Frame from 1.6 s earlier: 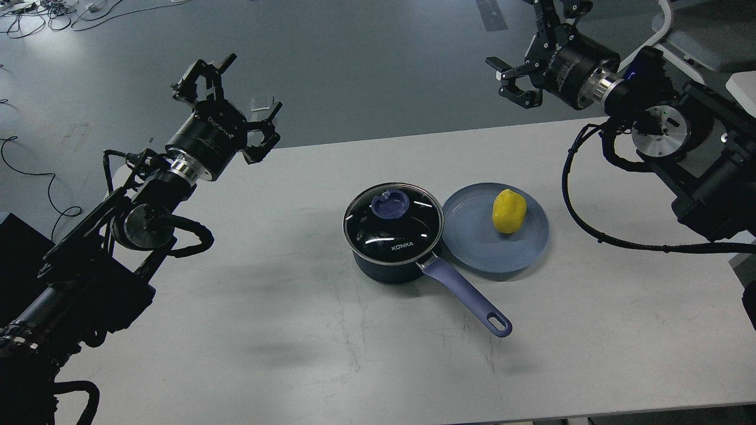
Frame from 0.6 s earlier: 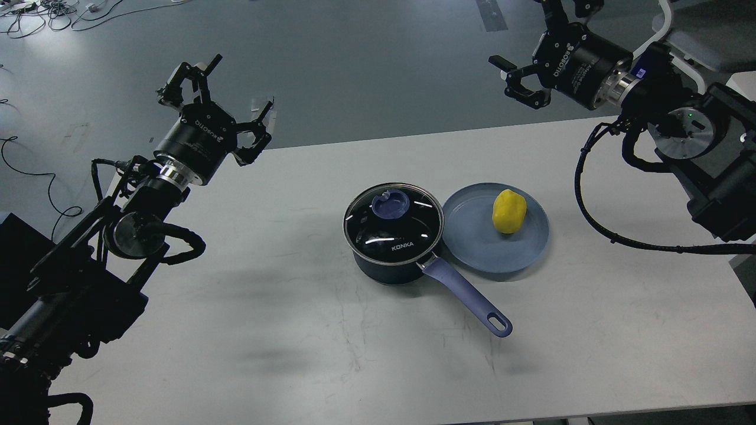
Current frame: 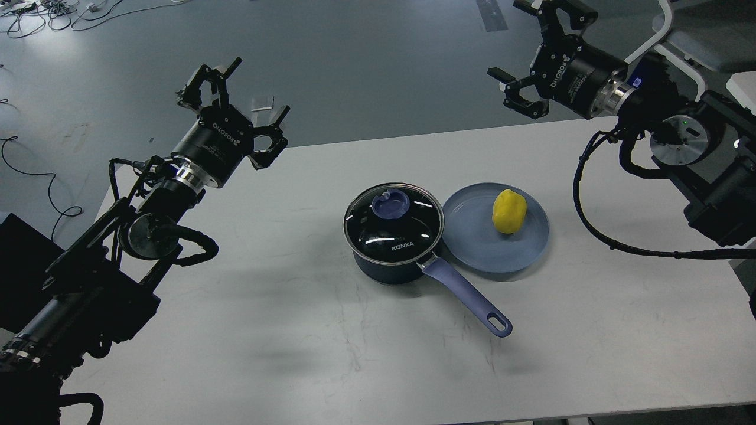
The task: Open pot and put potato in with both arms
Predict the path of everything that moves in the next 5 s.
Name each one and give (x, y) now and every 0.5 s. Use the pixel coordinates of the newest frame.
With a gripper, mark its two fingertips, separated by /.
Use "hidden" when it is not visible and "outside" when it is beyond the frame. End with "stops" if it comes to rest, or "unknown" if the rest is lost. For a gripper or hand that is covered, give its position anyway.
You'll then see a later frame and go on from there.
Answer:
robot's left gripper: (233, 56)/(279, 99) (269, 72)/(307, 115) (290, 6)/(283, 47) (346, 161)/(309, 120) (397, 205)/(363, 164) (410, 199)/(375, 166) (411, 201)/(376, 168) (410, 208)/(375, 176) (421, 214)/(386, 183) (417, 216)/(382, 186) (414, 221)/(379, 193)
robot's right gripper: (519, 1)/(493, 64) (516, 7)/(490, 68) (529, 7)/(502, 67) (542, 4)/(513, 64) (544, 11)/(517, 70) (554, 27)/(527, 83) (558, 32)/(530, 87) (564, 31)/(536, 86) (567, 31)/(540, 86) (574, 29)/(547, 85) (578, 33)/(550, 88)

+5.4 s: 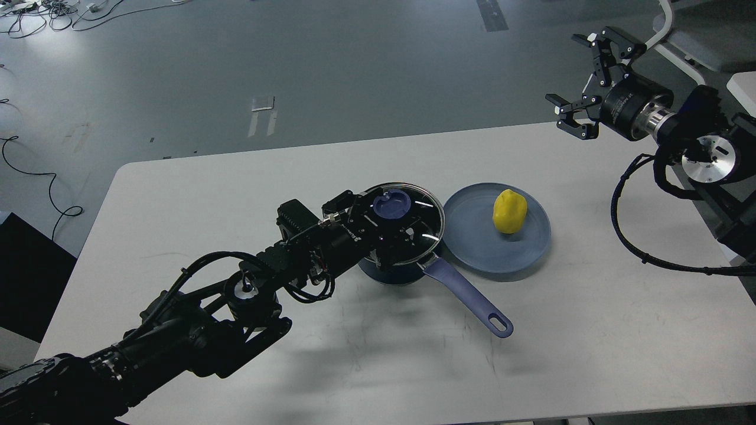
glass pot lid with blue knob: (396, 222) (404, 223) (390, 188) (320, 182) (259, 235) (262, 265) stops
robot's left gripper: (422, 217)/(394, 194) (419, 212)/(398, 196) (404, 164)/(382, 151) (322, 160)/(300, 148) (258, 231)/(237, 223) (277, 256)/(241, 241) (257, 206)/(224, 205) (178, 59)/(190, 107) (189, 70)/(202, 118) (197, 78)/(207, 124) (197, 78)/(207, 123)
robot's right gripper: (579, 34)/(552, 90) (580, 37)/(553, 92) (579, 37)/(552, 92) (578, 37)/(551, 92) (575, 40)/(550, 96) (576, 41)/(551, 96) (564, 41)/(545, 96) (497, 117)/(532, 121) (525, 187)/(559, 164) (508, 215)/(541, 194) (491, 221)/(523, 199)

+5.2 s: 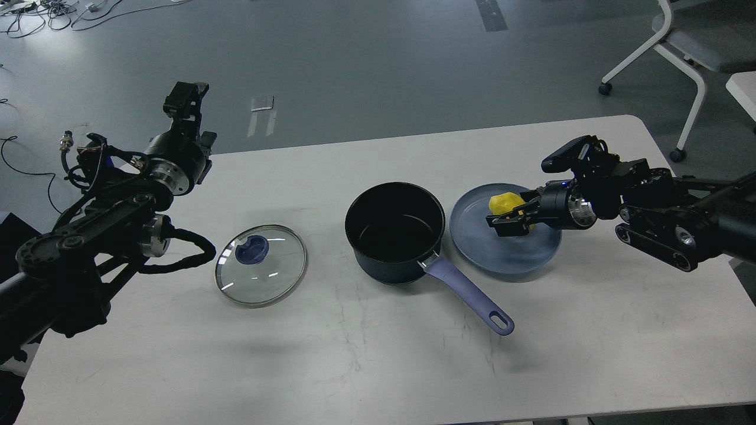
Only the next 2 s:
yellow potato: (509, 210) (506, 209) (507, 205) (485, 172) (439, 170)
robot's right gripper: (488, 221)/(519, 200) (485, 221)/(505, 201) (499, 219)/(512, 203) (483, 185)/(495, 169) (398, 171)/(408, 149)

